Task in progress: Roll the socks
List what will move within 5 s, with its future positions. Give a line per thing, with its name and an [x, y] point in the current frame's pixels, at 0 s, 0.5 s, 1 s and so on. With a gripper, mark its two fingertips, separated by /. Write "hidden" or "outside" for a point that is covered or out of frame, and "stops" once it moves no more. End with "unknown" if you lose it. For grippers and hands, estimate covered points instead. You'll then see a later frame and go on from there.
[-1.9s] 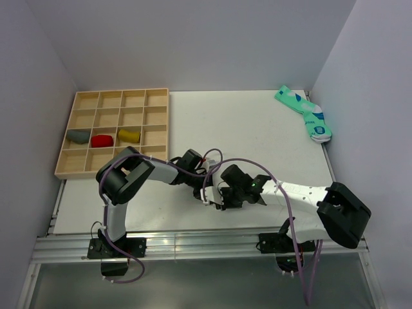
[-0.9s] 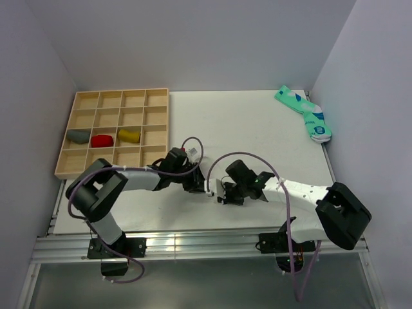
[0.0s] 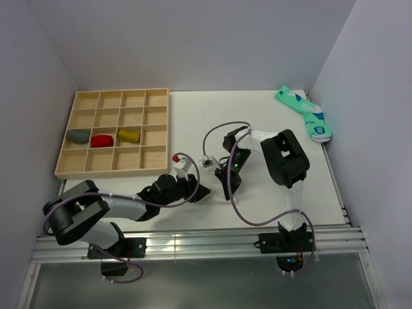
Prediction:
robot's left gripper: [207, 189]/[210, 190] [220, 190]/[223, 193] [221, 193]/[224, 196] [219, 193]/[223, 197] [218, 195]/[222, 199] [220, 197]/[220, 198] [222, 196]/[222, 196] [224, 194]/[224, 194] [224, 194]/[224, 194] stops
robot's right gripper: [226, 199]/[226, 198] [225, 199]/[225, 198] [225, 199]/[225, 198] [224, 199]/[225, 198] [224, 199]/[225, 198] [224, 196]/[224, 196] [228, 176]/[229, 174] [241, 191]/[242, 186] [239, 193]/[240, 185] [238, 203]/[238, 195] [234, 199]/[234, 190]

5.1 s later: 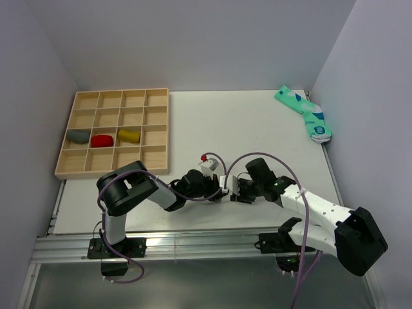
robot's left gripper: [227, 193]/[227, 193] [227, 193]/[227, 193] [227, 193]/[227, 193] [211, 192]/[214, 193] [199, 194]/[201, 195] [211, 191]/[214, 193] [214, 199]/[217, 202] stops
robot's right gripper: [234, 199]/[235, 190] [235, 201]/[235, 193] [234, 198]/[234, 197] [230, 201]/[230, 199] [224, 201]/[224, 200] [223, 204]/[223, 204] [224, 203]/[224, 203] [224, 203]/[225, 202] [224, 186]/[226, 180] [235, 189]/[237, 181] [231, 208]/[229, 199]

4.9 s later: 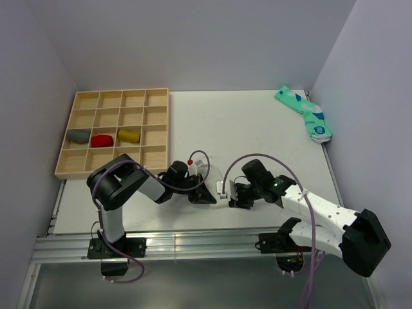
robot's left gripper: [215, 202]/[215, 202] [215, 204]/[215, 204] [214, 203]/[214, 203] [210, 194]/[211, 193] [197, 191]/[198, 191] [202, 196]/[205, 197] [211, 191]/[215, 195] [214, 194]/[218, 199] [216, 195]/[219, 199] [220, 198]/[220, 198] [222, 200]/[222, 200]
robot's right gripper: [232, 206]/[231, 198] [227, 211]/[225, 200] [225, 206]/[224, 203] [222, 207]/[222, 205] [221, 204]/[221, 203] [220, 200]/[220, 200] [221, 199]/[221, 198] [221, 199]/[221, 198] [221, 199]/[221, 198] [222, 195]/[223, 192] [227, 180]/[230, 173]

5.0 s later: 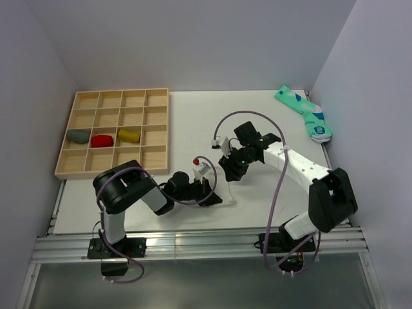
robot's left gripper: [221, 200]/[222, 200] [222, 198]/[222, 197] [221, 198]/[222, 198] [221, 198]/[222, 198] [221, 199]/[222, 199] [219, 199]/[220, 198] [209, 188]/[213, 187] [198, 181]/[203, 181] [208, 189]/[213, 192] [211, 196]/[216, 200] [212, 199]/[217, 204]
robot's right gripper: [227, 180]/[230, 173] [234, 192]/[236, 181] [230, 209]/[229, 196] [227, 207]/[226, 195] [225, 205]/[225, 198] [223, 203]/[223, 201] [219, 207]/[219, 205] stops

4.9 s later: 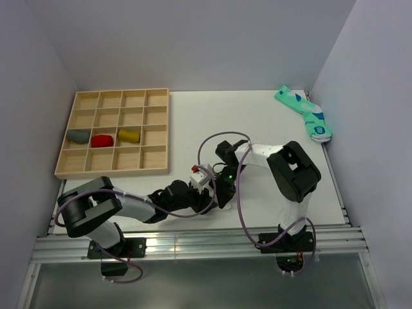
robot's left gripper: [212, 199]/[217, 204] [216, 201]/[217, 202] [222, 201]/[222, 201] [217, 203]/[217, 203] [219, 206]/[219, 206] [219, 206]/[219, 206] [219, 206]/[219, 206] [212, 203]/[214, 202] [194, 192]/[197, 191] [197, 191]/[201, 193] [207, 197]/[212, 202]
robot's right gripper: [220, 207]/[220, 206] [222, 206]/[222, 205] [227, 206]/[229, 201] [230, 194]/[231, 184] [232, 210]/[230, 198] [230, 217]/[227, 206] [226, 213]/[224, 204] [222, 209]/[222, 207] stops

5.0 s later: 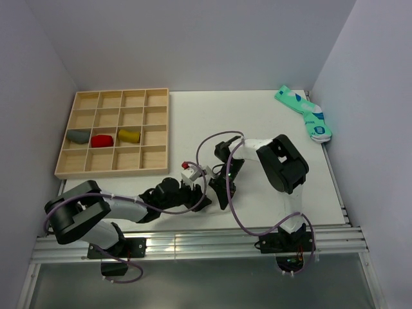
robot's left gripper: [206, 197]/[211, 201] [212, 203]/[217, 208] [217, 204]/[219, 205] [220, 202]/[220, 203] [218, 202]/[219, 202] [220, 204]/[220, 204] [220, 204]/[220, 204] [219, 204]/[220, 204] [219, 204]/[220, 204] [219, 204]/[219, 204] [208, 198]/[211, 197]
robot's right gripper: [222, 209]/[222, 208] [222, 208]/[222, 207] [222, 208]/[223, 207] [225, 203]/[227, 197] [234, 193]/[236, 185] [230, 212]/[228, 201] [228, 215]/[226, 205] [227, 212]/[225, 201] [226, 212]/[224, 202] [223, 208]/[222, 203] [220, 209]/[219, 205]

